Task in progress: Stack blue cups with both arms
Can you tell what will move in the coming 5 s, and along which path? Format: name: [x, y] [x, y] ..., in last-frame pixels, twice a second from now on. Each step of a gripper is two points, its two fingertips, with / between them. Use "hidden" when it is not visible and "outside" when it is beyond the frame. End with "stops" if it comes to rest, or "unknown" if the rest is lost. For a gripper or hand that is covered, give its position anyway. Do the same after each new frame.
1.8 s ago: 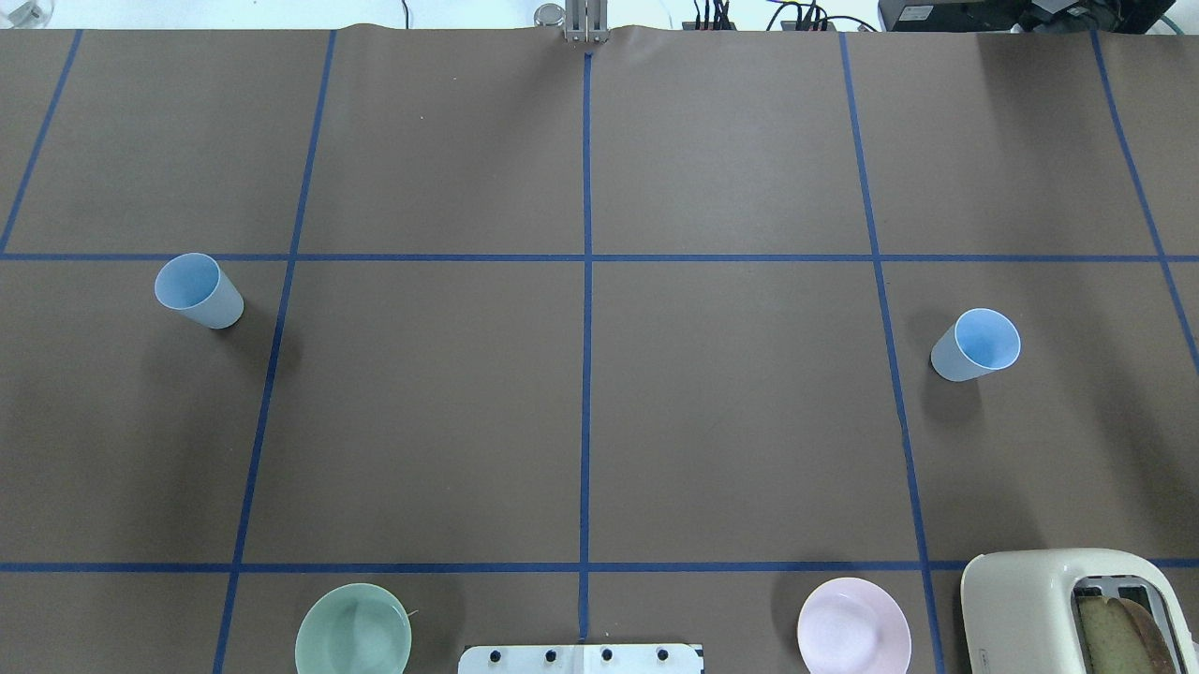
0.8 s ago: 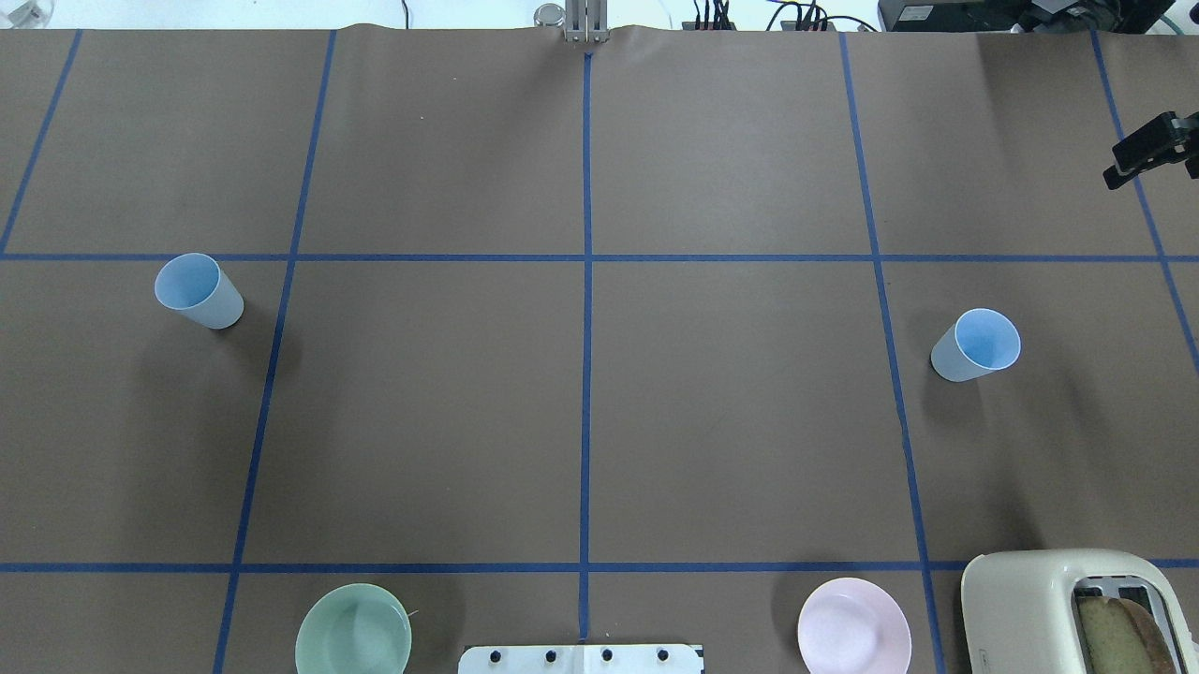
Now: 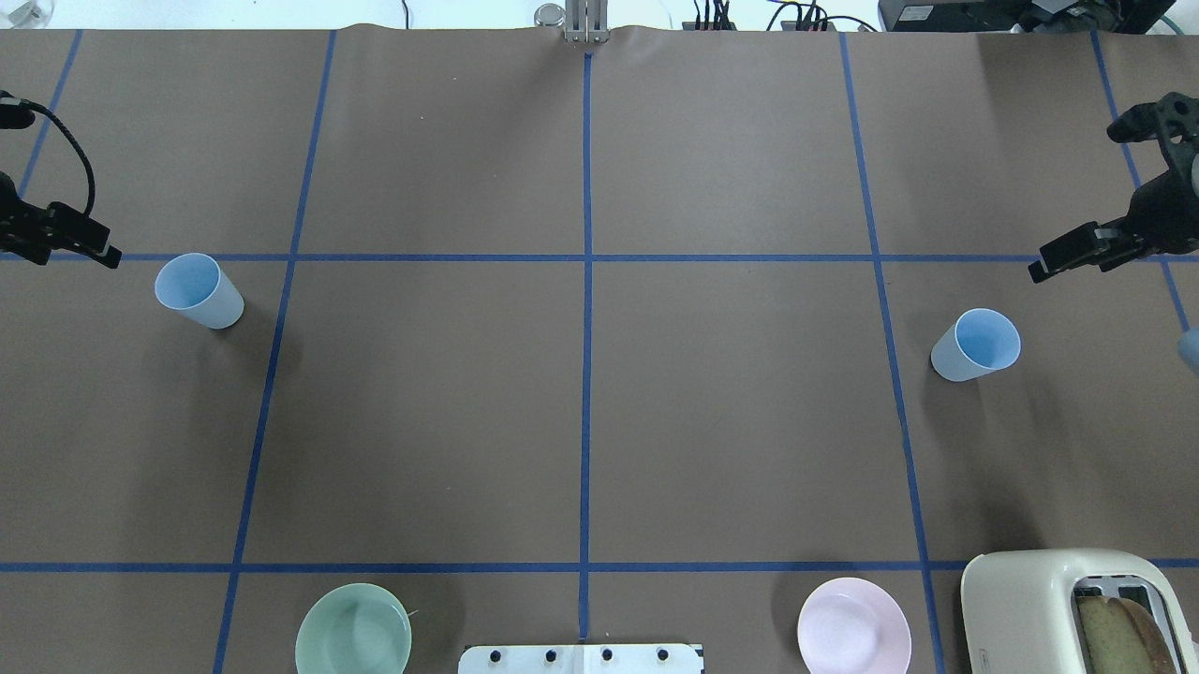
light blue cup: [199, 292] [199, 292] [199, 292] [199, 292] [199, 292] [201, 291] [219, 285] [254, 268] [338, 260] [414, 263] [478, 277]
robot's left gripper: [50, 258]/[116, 261] [107, 275]/[165, 277] [116, 283]/[173, 285] [133, 284]/[184, 286] [145, 287]/[190, 289] [153, 289]/[189, 291] [188, 283]/[189, 283] [233, 251]/[235, 251] [333, 256]/[335, 255] [410, 272]/[412, 271] [457, 281]/[459, 280]
robot's right gripper: [1033, 279]/[1096, 268] [1013, 304]/[1074, 290] [993, 319]/[1053, 301] [982, 328]/[1042, 309] [979, 337]/[1036, 318] [982, 341]/[1037, 323] [981, 348]/[1034, 329] [985, 354]/[1035, 334] [994, 353]/[1026, 339] [1013, 339]/[1015, 339] [1014, 336]/[1016, 336]

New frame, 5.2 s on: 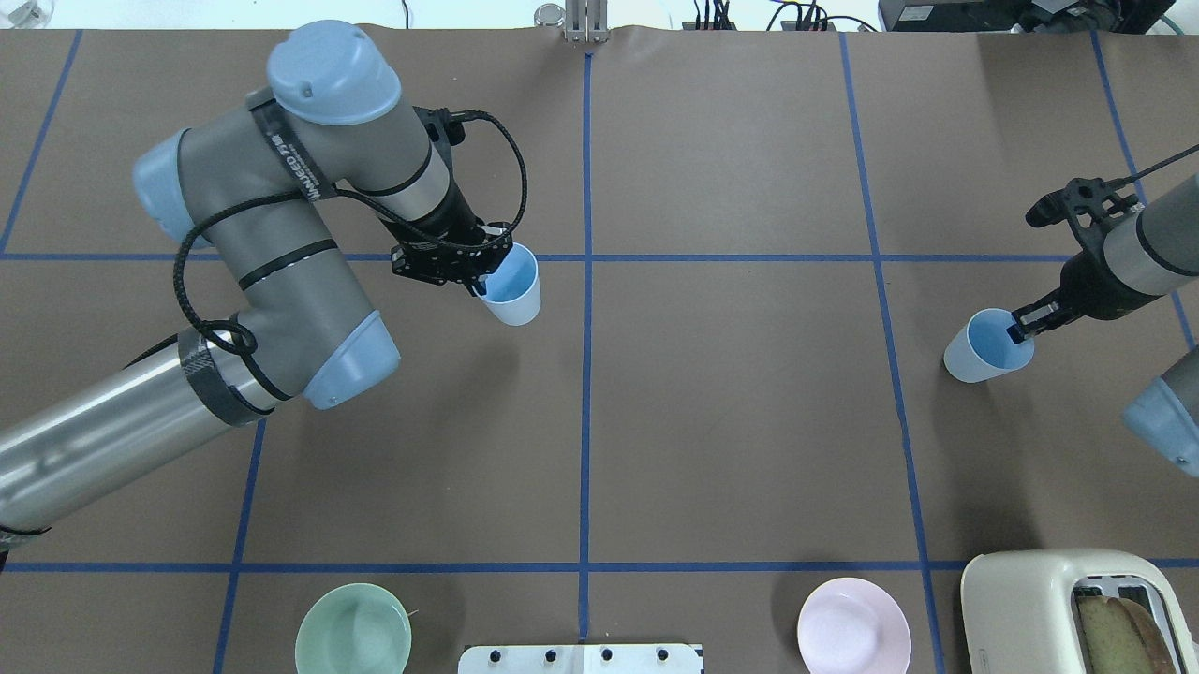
light blue cup: [508, 283] [564, 308] [578, 318] [582, 323] stops
light blue cup: [989, 346] [971, 301] [931, 256] [880, 235] [814, 232] [748, 229] [673, 236] [610, 269] [589, 295] [587, 303] [586, 312]
robot's left gripper: [485, 288]/[487, 288] [535, 309]/[538, 309] [547, 321]/[549, 320] [550, 325]/[552, 325] [553, 326]/[559, 325] [514, 303]/[567, 295] [410, 251]/[479, 244] [341, 219]/[408, 215] [324, 214]/[391, 212] stops
robot's right gripper: [1015, 332]/[1017, 332] [1001, 292]/[1002, 292] [951, 236]/[953, 235] [917, 205]/[919, 204] [892, 192]/[895, 192] [822, 191]/[824, 191] [694, 227]/[697, 226] [633, 264]/[636, 264] [618, 283]/[620, 282] stops

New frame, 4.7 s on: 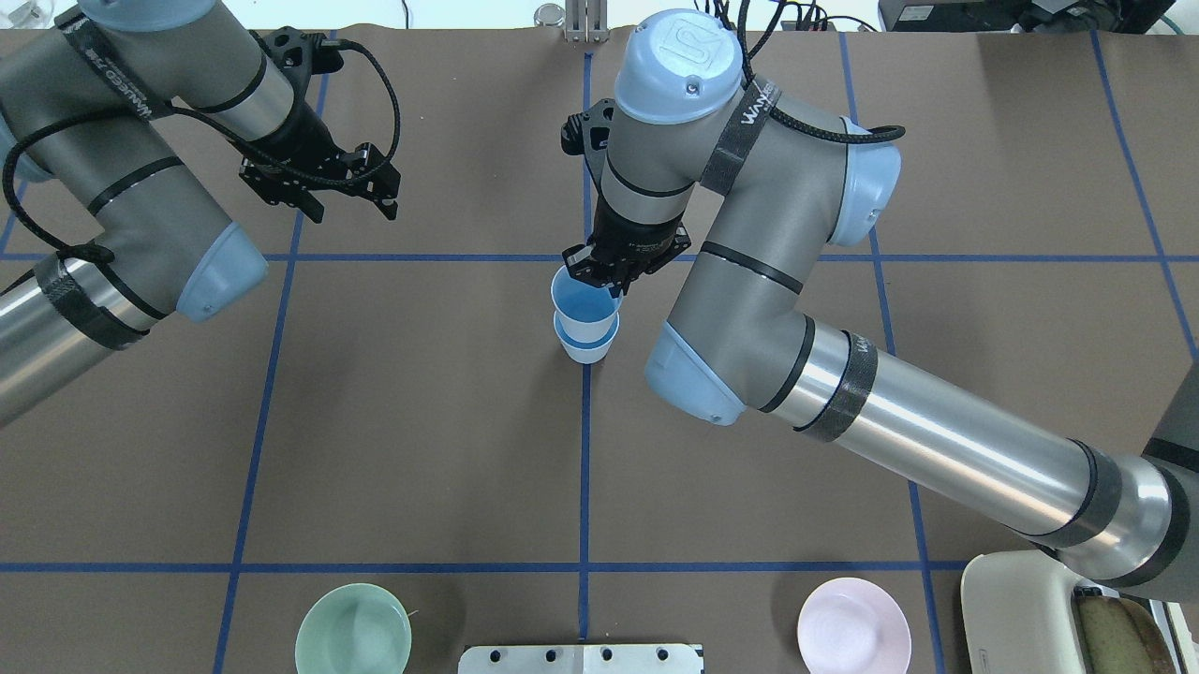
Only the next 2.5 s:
robot's left gripper: [323, 214]/[390, 212] [323, 214]/[390, 212] [318, 209]/[386, 206] [233, 162]/[302, 166] [96, 110]/[165, 128] outside
robot's right gripper: [616, 290]/[618, 290] [608, 294]/[627, 288] [594, 280]/[658, 262] [744, 168]/[821, 158] [960, 95]/[1043, 89] [1141, 140]/outside

